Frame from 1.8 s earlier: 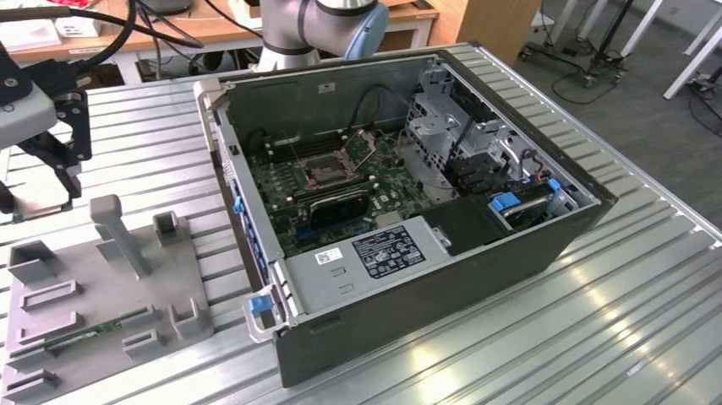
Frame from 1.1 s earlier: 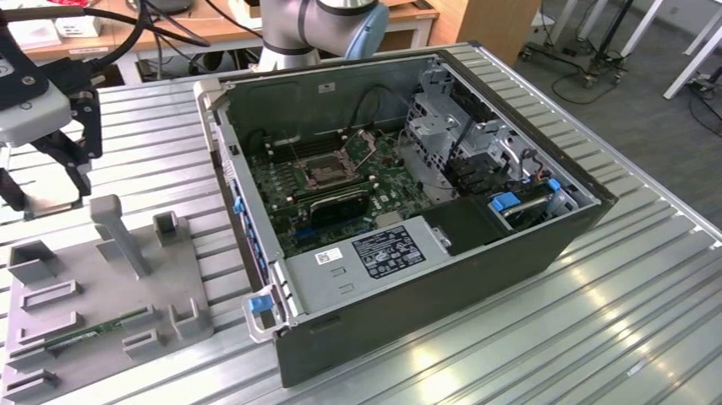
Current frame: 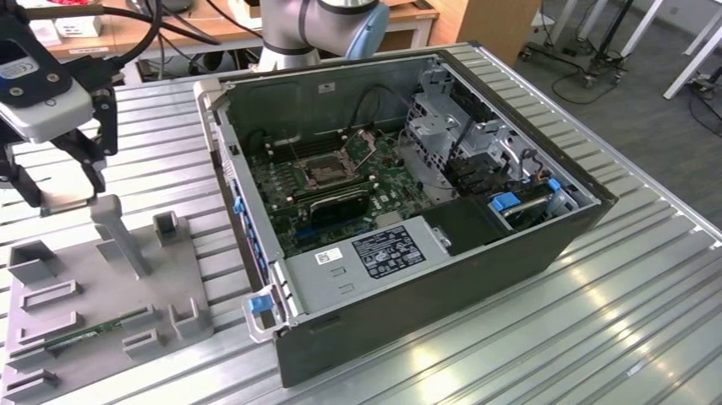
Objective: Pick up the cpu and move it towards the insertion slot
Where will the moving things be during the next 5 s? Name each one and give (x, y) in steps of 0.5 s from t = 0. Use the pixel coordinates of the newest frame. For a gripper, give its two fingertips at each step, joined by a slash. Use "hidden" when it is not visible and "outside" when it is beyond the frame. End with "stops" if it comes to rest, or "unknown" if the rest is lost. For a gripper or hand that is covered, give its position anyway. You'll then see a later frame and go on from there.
square silver CPU: (65, 194) (72, 192) (78, 190) (85, 189) (92, 187) (100, 185) (107, 183) (115, 181) (125, 180) (135, 177) (146, 175)
black two-finger gripper: (37, 205)/(102, 190) (44, 203)/(107, 189) (52, 202)/(113, 187) (59, 201)/(120, 186) (67, 199)/(126, 185) (74, 197)/(133, 183) (82, 195)/(139, 182) (89, 194)/(146, 180) (99, 192)/(155, 178) (109, 189)/(164, 176) (120, 187)/(174, 174)

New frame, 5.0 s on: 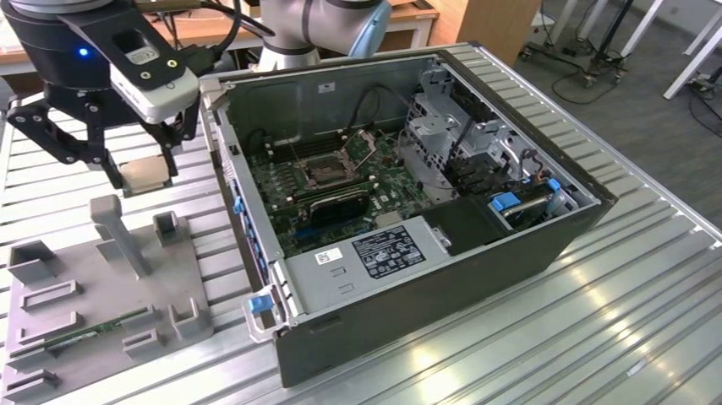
square silver CPU: (146, 175) (155, 173) (164, 171) (172, 170) (174, 169) (177, 169) (179, 168) (182, 168) (188, 166) (195, 165) (203, 163)
black two-finger gripper: (120, 187)/(174, 174) (130, 185)/(183, 172) (141, 183)/(192, 170) (149, 181)/(200, 169) (151, 180)/(202, 168) (154, 180)/(204, 168) (156, 179)/(207, 167) (158, 179)/(209, 166) (165, 177)/(215, 165) (173, 175)/(222, 163) (181, 173)/(230, 161)

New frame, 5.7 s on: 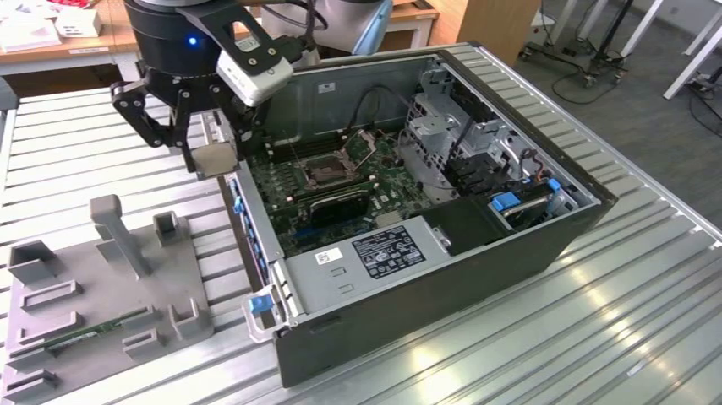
square silver CPU: (214, 160) (222, 158) (230, 157) (237, 155) (247, 153) (257, 151) (268, 148) (278, 146) (284, 145) stops
black two-finger gripper: (193, 170)/(240, 159) (201, 168)/(248, 157) (209, 167)/(255, 156) (217, 165)/(262, 154) (227, 163)/(271, 152) (238, 161)/(281, 150) (248, 158)/(291, 147) (259, 156)/(301, 145) (265, 155)/(307, 144) stops

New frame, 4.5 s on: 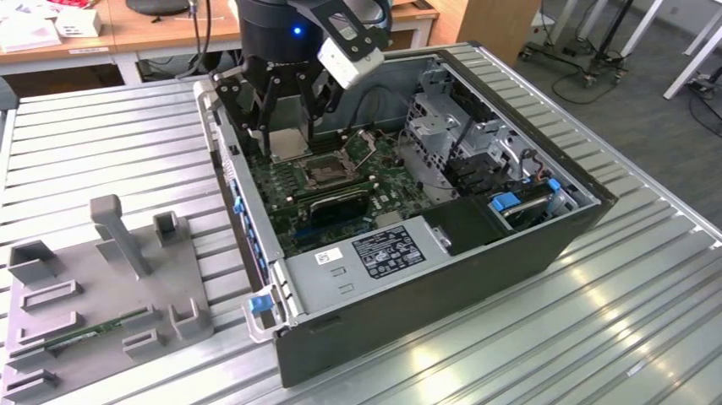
square silver CPU: (287, 144) (287, 144) (289, 143) (294, 142) (299, 142) (304, 141) (306, 141) (306, 140) (309, 140) stops
black two-finger gripper: (267, 154)/(309, 143) (268, 154)/(310, 143) (270, 154)/(312, 142) (275, 152)/(317, 141) (280, 151)/(321, 140) (285, 150)/(325, 140) (287, 150)/(327, 139) (287, 149)/(328, 139) (290, 149)/(331, 139) (293, 148)/(333, 138) (296, 148)/(336, 138)

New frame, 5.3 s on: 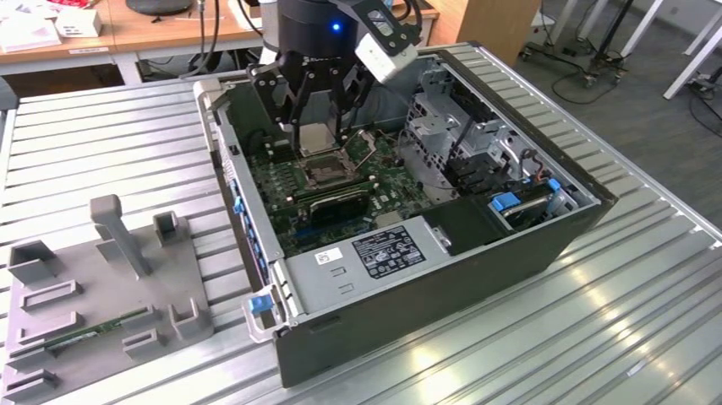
square silver CPU: (316, 138) (316, 138) (319, 137) (324, 136) (330, 135) (334, 134) (337, 134) stops
black two-finger gripper: (298, 147)/(337, 137) (298, 147)/(338, 137) (301, 146)/(340, 136) (306, 145)/(346, 135) (312, 144)/(351, 134) (316, 143)/(355, 133) (319, 142)/(358, 133) stops

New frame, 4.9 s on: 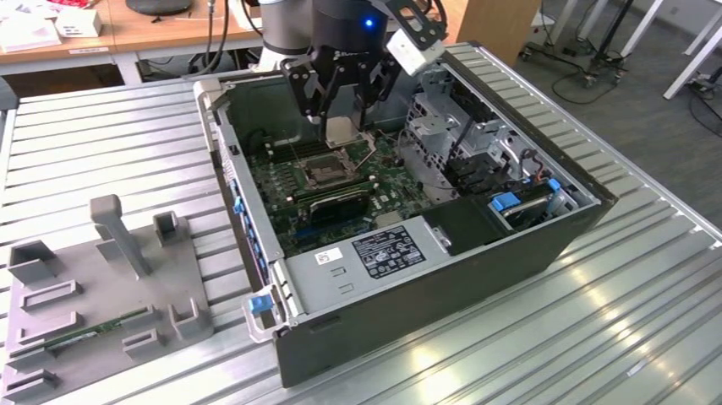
square silver CPU: (342, 132) (341, 131) (340, 130) (340, 130) (339, 130) (339, 130) (338, 129) (336, 128) (333, 125) stops
black two-finger gripper: (324, 139)/(362, 130) (323, 139)/(361, 130) (322, 138)/(361, 129) (322, 138)/(360, 129) (321, 138)/(360, 129) (321, 138)/(359, 128) (320, 138)/(358, 128) (318, 136)/(356, 127) (316, 133)/(353, 124) stops

